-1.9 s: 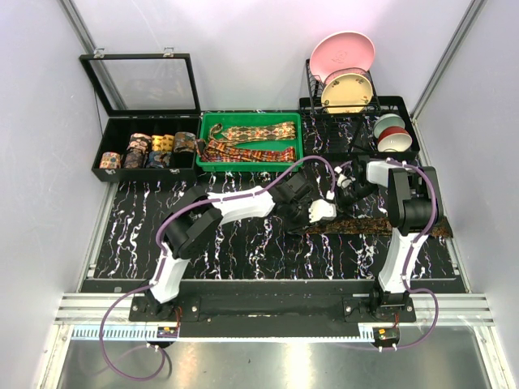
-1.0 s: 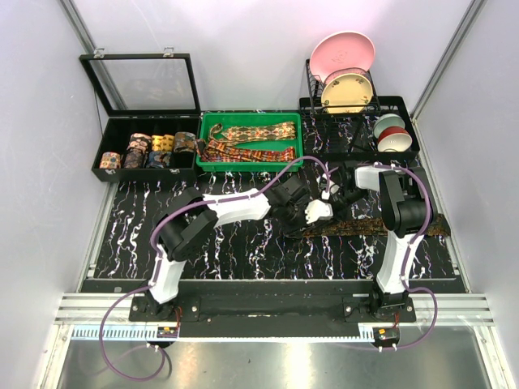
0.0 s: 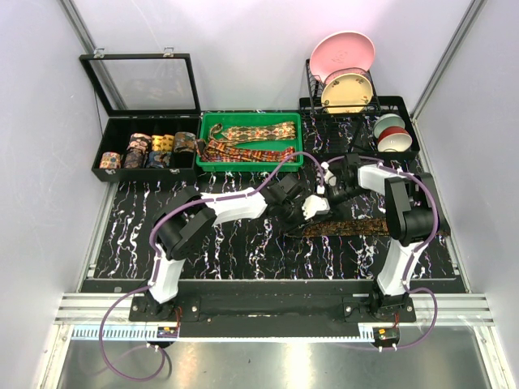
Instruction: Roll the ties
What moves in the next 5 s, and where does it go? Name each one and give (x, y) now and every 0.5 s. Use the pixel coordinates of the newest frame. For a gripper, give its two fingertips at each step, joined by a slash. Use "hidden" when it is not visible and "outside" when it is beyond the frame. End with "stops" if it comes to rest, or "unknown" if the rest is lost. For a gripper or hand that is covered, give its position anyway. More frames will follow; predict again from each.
left gripper: (302, 236)/(306, 222) (302, 236)/(306, 222) (300, 237)/(304, 222) (295, 240)/(301, 220) (296, 240)/(302, 220) (298, 236)/(302, 222) (298, 235)/(301, 222) (294, 241)/(299, 221) (291, 235)/(295, 214) (290, 233)/(292, 211) (294, 237)/(294, 217)
right gripper: (314, 219)/(311, 209) (310, 224)/(307, 217) (308, 226)/(306, 220) (307, 226)/(306, 222) (307, 226)/(306, 222) (312, 221)/(309, 213) (310, 222)/(308, 214) (308, 225)/(306, 220) (306, 227)/(304, 224) stops

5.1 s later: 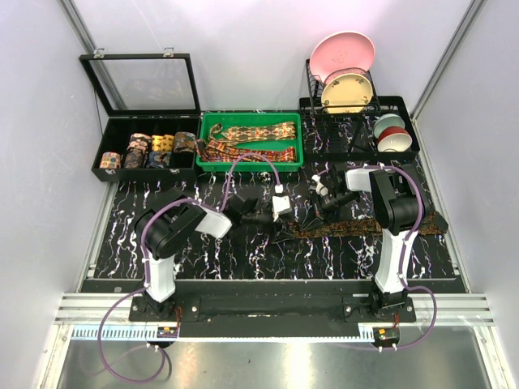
right gripper: (302, 229)/(301, 225) (302, 229)/(301, 225) (304, 229)/(302, 223) (314, 225)/(311, 214) (311, 218)/(309, 207) (305, 219)/(304, 210) (304, 220)/(302, 211) (304, 221)/(302, 213) (303, 224)/(301, 218) (305, 226)/(303, 222) (307, 229)/(305, 225)

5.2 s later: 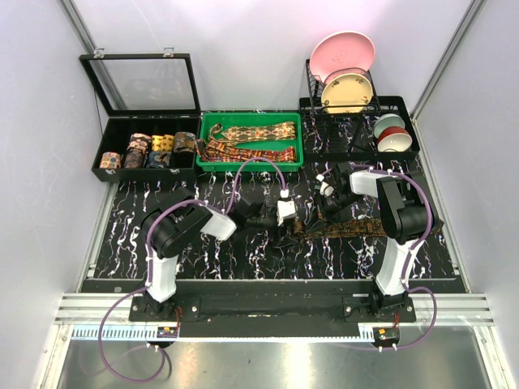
left gripper: (298, 243)/(298, 217) (302, 239)/(302, 218) (303, 236)/(303, 220) (298, 232)/(300, 220) (294, 229)/(296, 218) (292, 238)/(295, 216) (303, 235)/(301, 213) (307, 232)/(305, 216) stops
right gripper: (307, 230)/(306, 227) (310, 230)/(308, 226) (312, 229)/(310, 224) (317, 222)/(313, 213) (313, 217)/(311, 208) (308, 223)/(307, 219) (309, 226)/(307, 222) (310, 226)/(308, 222) (315, 224)/(312, 218) (330, 216)/(326, 204) (329, 214)/(326, 202)

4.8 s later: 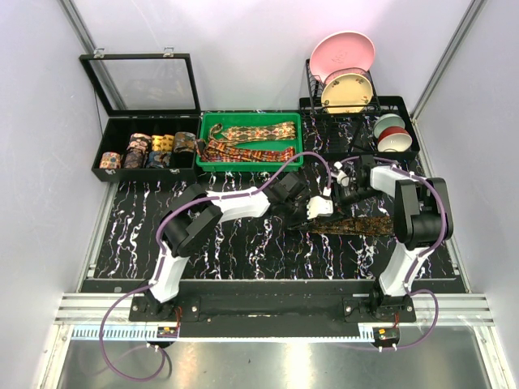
right gripper: (335, 215)/(332, 200) (322, 214)/(320, 203) (317, 222)/(314, 215) (310, 227)/(308, 222) (305, 227)/(303, 223) (304, 229)/(302, 224) (303, 229)/(302, 224) (305, 227)/(304, 222) (310, 222)/(308, 217) (321, 216)/(318, 208) (326, 211)/(323, 201)

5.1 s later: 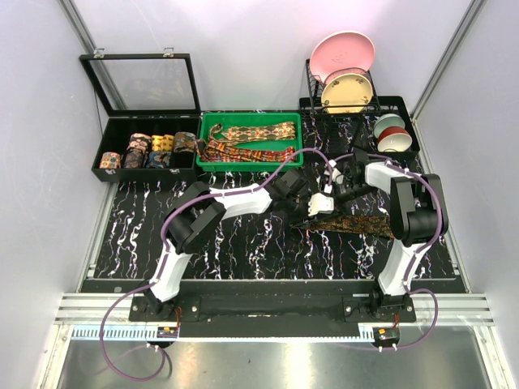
left gripper: (305, 226)/(307, 215) (305, 226)/(307, 215) (304, 226)/(306, 215) (301, 232)/(305, 215) (303, 236)/(306, 214) (308, 237)/(309, 213) (310, 237)/(310, 214) (309, 237)/(311, 215) (306, 236)/(311, 216) (304, 236)/(311, 216) (306, 231)/(311, 217)
right gripper: (327, 211)/(324, 200) (321, 213)/(318, 203) (317, 214)/(315, 205) (315, 219)/(312, 213) (315, 225)/(313, 221) (317, 230)/(315, 226) (317, 229)/(315, 226) (317, 229)/(315, 226) (318, 227)/(316, 224) (319, 225)/(316, 221) (321, 223)/(318, 218)

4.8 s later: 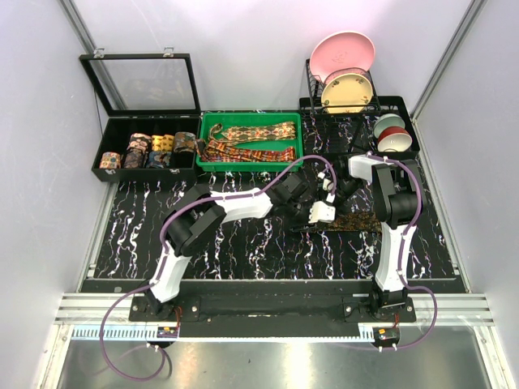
brown patterned tie: (354, 222) (354, 223) (351, 228) (349, 232) (348, 228) (347, 225) (346, 225) (346, 223) stops
right gripper: (319, 224)/(317, 220) (325, 222)/(322, 214) (325, 227)/(321, 219) (321, 231)/(318, 226) (319, 226)/(313, 218) (317, 220)/(312, 209) (310, 223)/(307, 213) (311, 227)/(308, 219) (313, 230)/(310, 225) (318, 228)/(313, 222) (324, 225)/(319, 219)

